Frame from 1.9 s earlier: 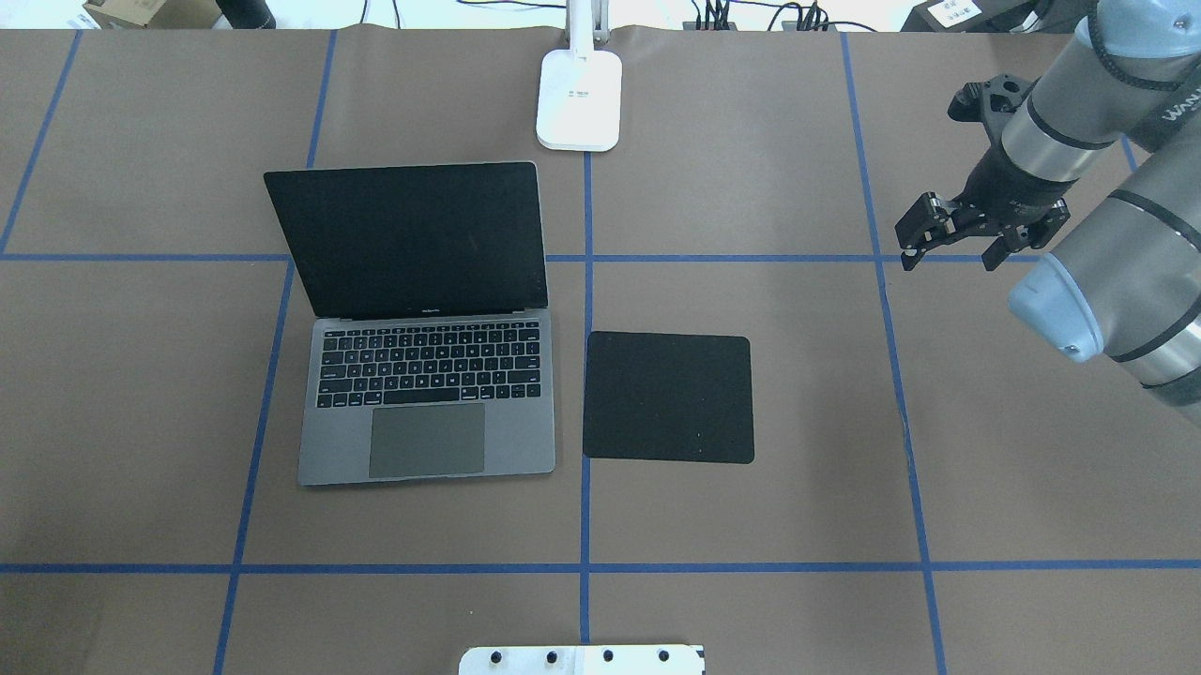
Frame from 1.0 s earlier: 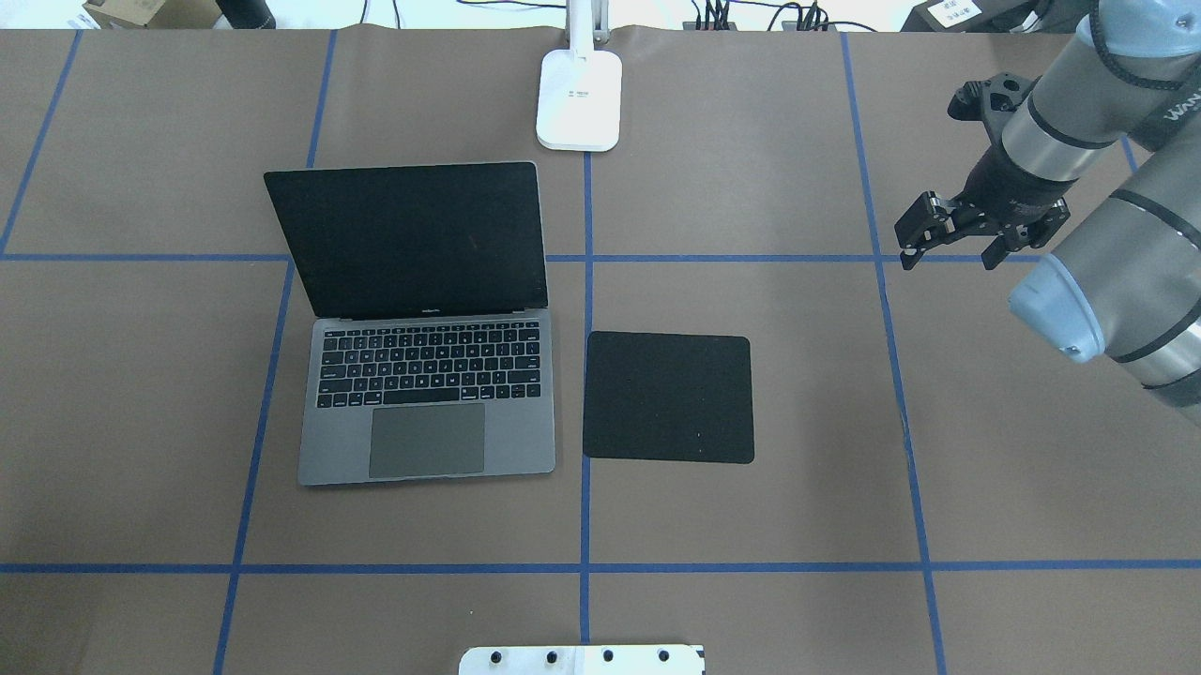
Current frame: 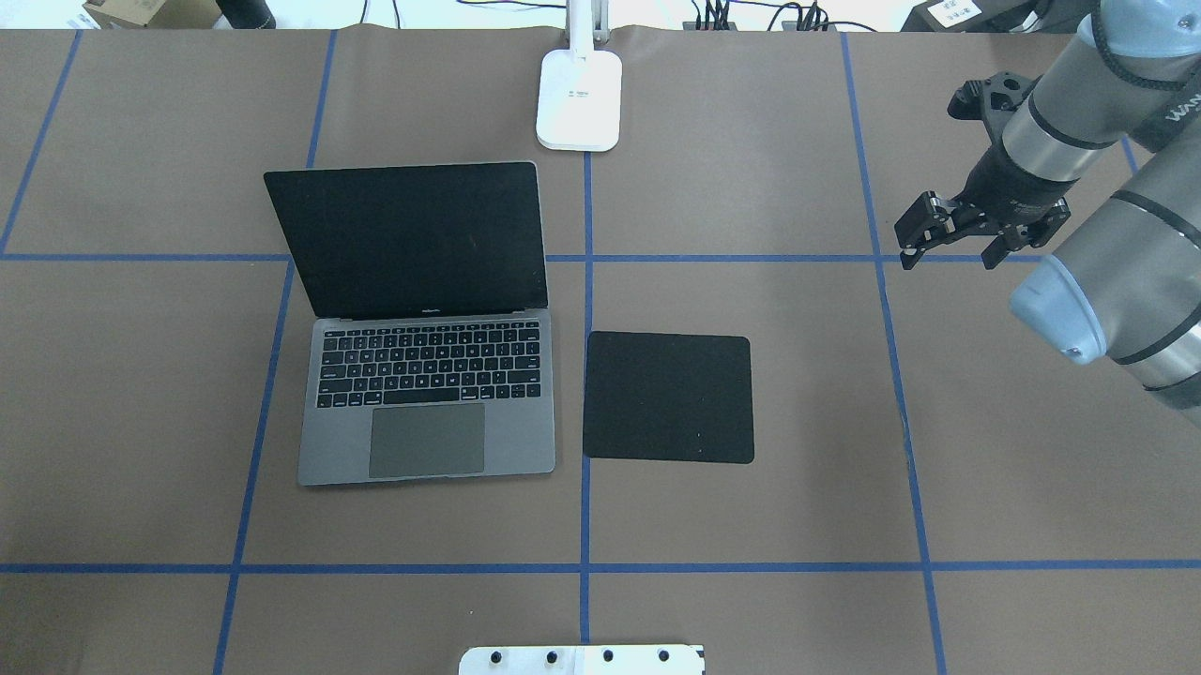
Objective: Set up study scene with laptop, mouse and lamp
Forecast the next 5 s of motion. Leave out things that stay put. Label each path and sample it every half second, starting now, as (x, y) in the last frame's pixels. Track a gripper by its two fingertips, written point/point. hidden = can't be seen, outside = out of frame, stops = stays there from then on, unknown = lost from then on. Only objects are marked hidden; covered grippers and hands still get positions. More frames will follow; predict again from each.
white computer mouse: hidden hidden hidden hidden hidden hidden hidden (166, 667) (309, 614) (438, 547) (548, 476)
robot's left gripper: outside outside outside outside outside outside outside outside (289, 659)/(343, 647) (419, 578)/(475, 566) (529, 508)/(583, 497)
robot's right gripper: (907, 264)/(982, 263) (906, 264)/(982, 264) (906, 264)/(982, 263) (906, 264)/(981, 263) (904, 264)/(979, 264) (902, 270)/(976, 269) (897, 281)/(972, 280) (896, 286)/(970, 285) (898, 288)/(971, 286) (904, 286)/(978, 284) (929, 269)/(1004, 270)

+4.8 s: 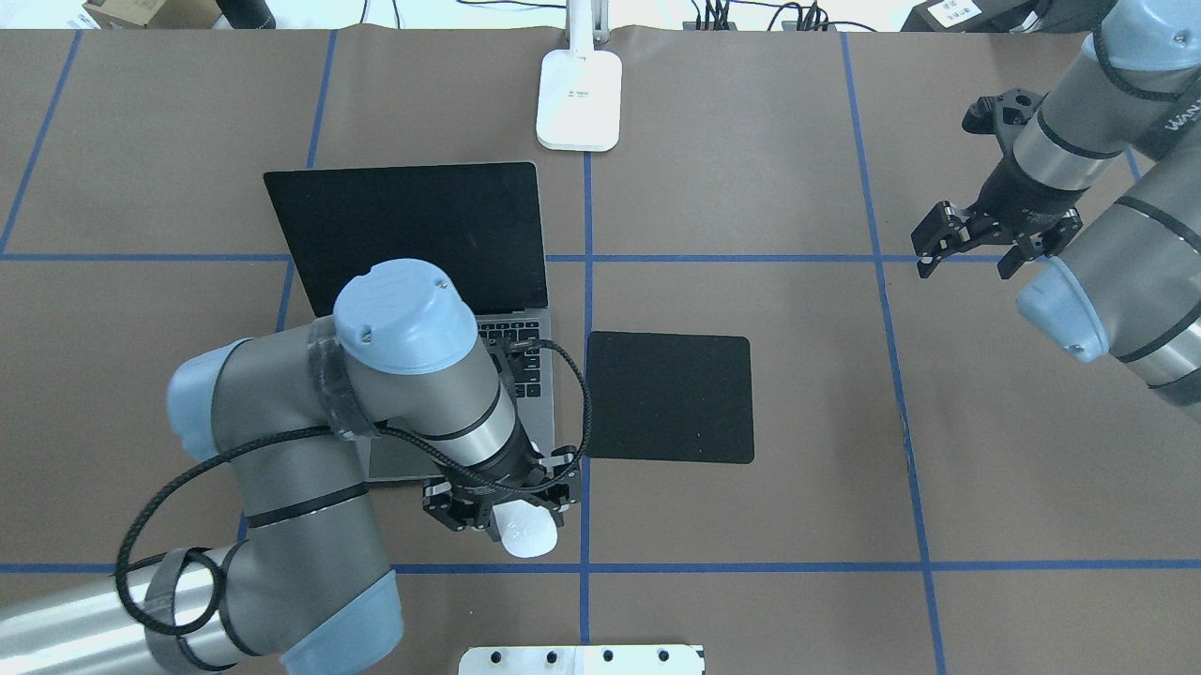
white computer mouse: (524, 499) (601, 428) (635, 398) (657, 378) (655, 375) (652, 381) stops
robot's left gripper: (499, 530)/(554, 518) (580, 460)/(632, 450) (620, 413)/(669, 408) (635, 390)/(682, 388) (630, 391)/(675, 389) (628, 399)/(673, 398) (630, 408)/(676, 407) (620, 402)/(688, 402) (608, 373)/(680, 371) (481, 348)/(559, 342) (263, 312)/(346, 313)
robot's right gripper: (923, 273)/(997, 274) (936, 265)/(1011, 266) (940, 261)/(1015, 263) (938, 261)/(1014, 263) (937, 261)/(1013, 263) (937, 261)/(1012, 263) (936, 260)/(1011, 262) (933, 259)/(1008, 261) (940, 241)/(1016, 243) (958, 218)/(1036, 220) (1022, 184)/(1103, 186)

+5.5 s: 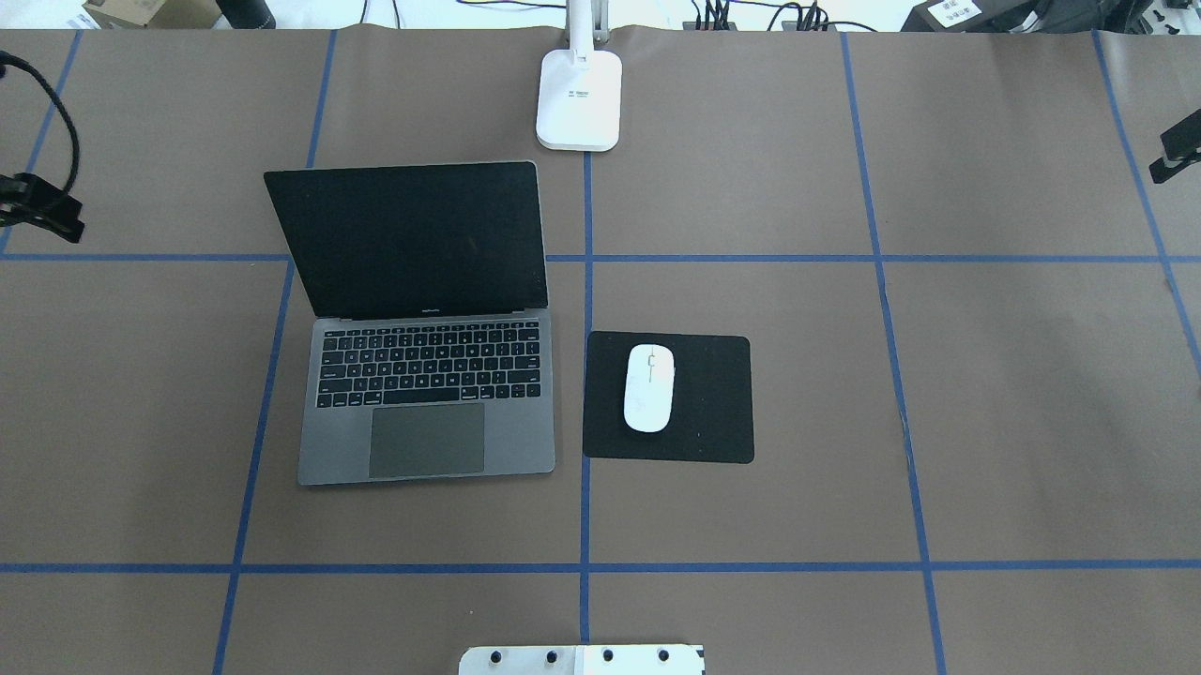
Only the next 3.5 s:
robot's left gripper: outside/(74, 233) outside outside outside outside stops
robot's right gripper: (1159, 178)/outside outside outside outside outside outside stops

